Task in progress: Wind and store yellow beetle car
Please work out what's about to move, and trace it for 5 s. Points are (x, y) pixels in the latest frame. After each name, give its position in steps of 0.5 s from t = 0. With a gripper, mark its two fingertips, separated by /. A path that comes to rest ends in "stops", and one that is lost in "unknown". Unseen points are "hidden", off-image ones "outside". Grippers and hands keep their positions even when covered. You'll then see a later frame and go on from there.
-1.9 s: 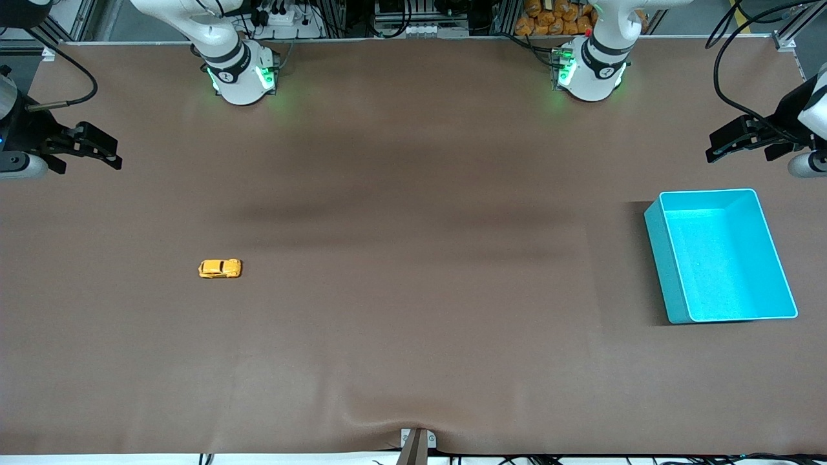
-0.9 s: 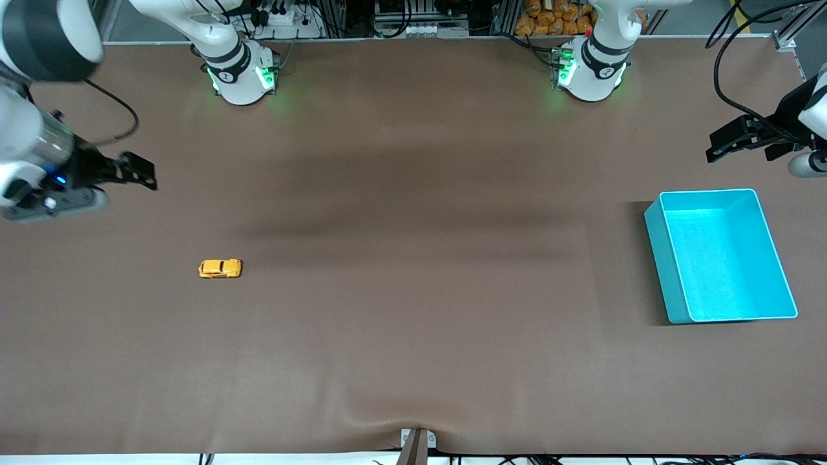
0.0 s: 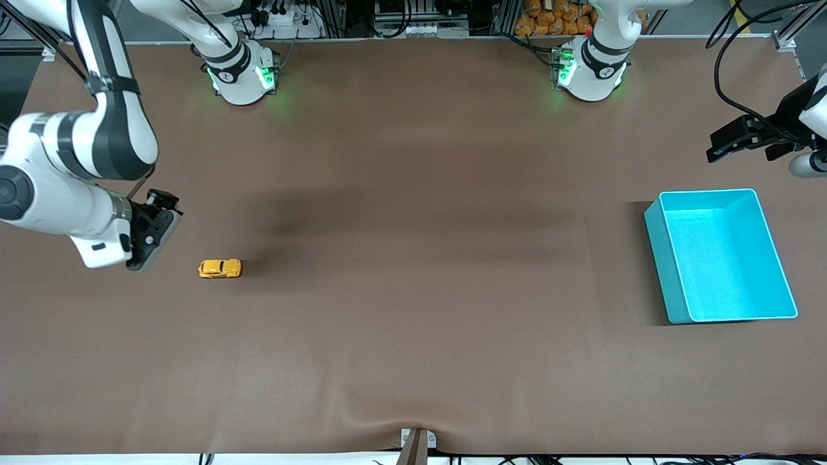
yellow beetle toy car: (220, 269) (220, 269) (220, 269) (220, 269) (220, 269) (220, 269) (215, 268) (210, 267) (190, 268) (170, 269) (149, 267)
robot's right gripper: (156, 249)/(178, 214) (181, 273)/(188, 236) (197, 278)/(199, 244) (207, 283)/(209, 252) (214, 284)/(216, 260) (215, 282)/(216, 259) (216, 276)/(217, 261) (207, 276)/(208, 261) (189, 276)/(190, 261) (166, 277)/(168, 262) (142, 276)/(144, 260)

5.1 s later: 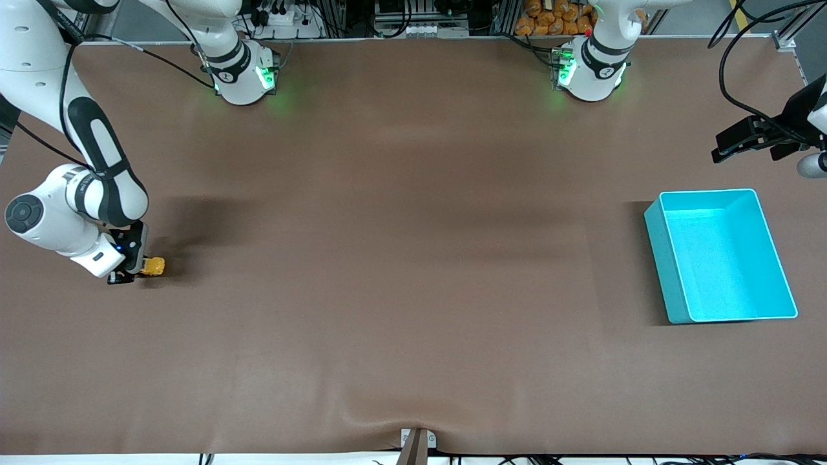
yellow beetle toy car: (145, 266) (141, 266) (213, 265) (404, 251) (571, 231) (620, 221) stops
robot's left gripper: (716, 158)/(770, 155) (716, 158)/(770, 155) (716, 158)/(770, 155) (717, 158)/(770, 155) (716, 160)/(769, 157) (710, 165)/(761, 162) (674, 199)/(718, 195) (659, 206)/(700, 201) (636, 200)/(670, 187) (617, 213)/(640, 190) (617, 230)/(628, 202)
robot's right gripper: (139, 275)/(142, 260) (132, 277)/(136, 259) (99, 286)/(104, 251) (97, 284)/(102, 250) (92, 283)/(98, 249) (41, 293)/(60, 253) (23, 271)/(62, 231) (31, 224)/(76, 193) (17, 200)/(68, 191) (53, 189)/(102, 184) (38, 180)/(89, 177)

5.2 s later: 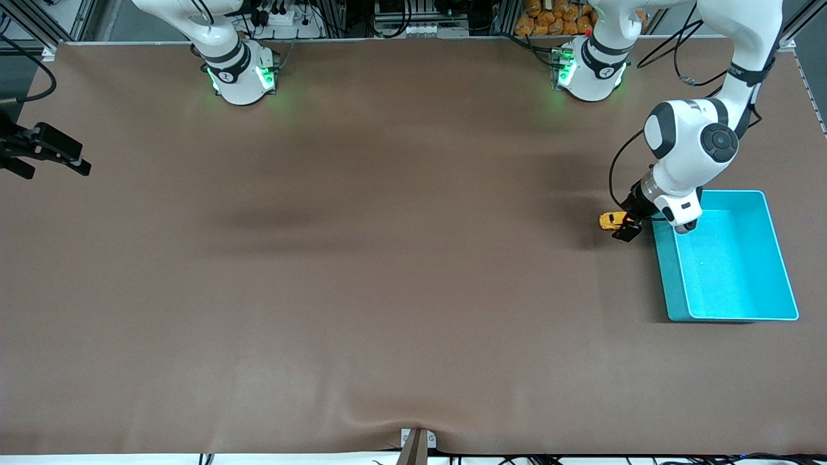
yellow beetle toy car: (620, 221) (620, 221) (620, 222) (612, 227) (613, 232) (646, 235) (675, 241) (699, 248) (723, 254) (721, 258) (718, 261)
robot's left gripper: (616, 236)/(623, 208) (619, 237)/(624, 208) (621, 236)/(625, 209) (614, 234)/(617, 220) (609, 242)/(613, 227) (643, 246)/(651, 231) (696, 256)/(709, 245) (717, 256)/(733, 251) (716, 257)/(733, 255) (721, 258)/(739, 258) (709, 264)/(726, 264)

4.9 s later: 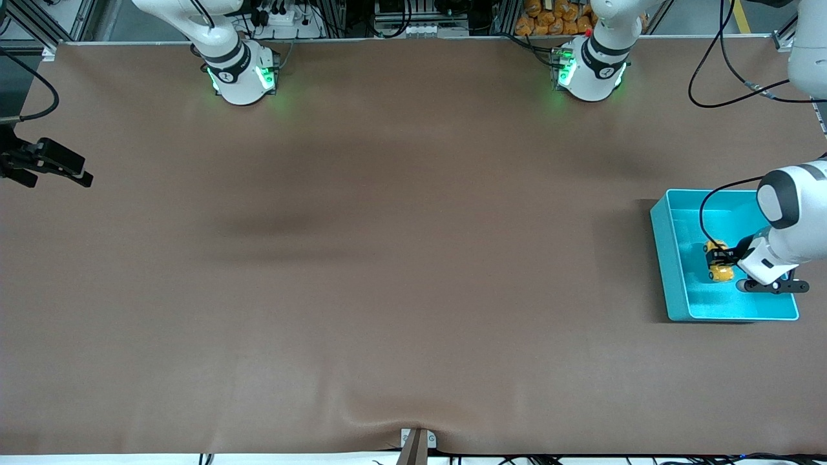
robot's left gripper: (710, 263)/(728, 263) (703, 264)/(721, 265) (703, 264)/(721, 265) (707, 270)/(745, 271) (737, 263)/(783, 266) (745, 235)/(794, 235) (708, 192)/(760, 189) (712, 151)/(768, 150) (714, 141)/(771, 142) (732, 124)/(792, 123) (728, 123)/(788, 122)

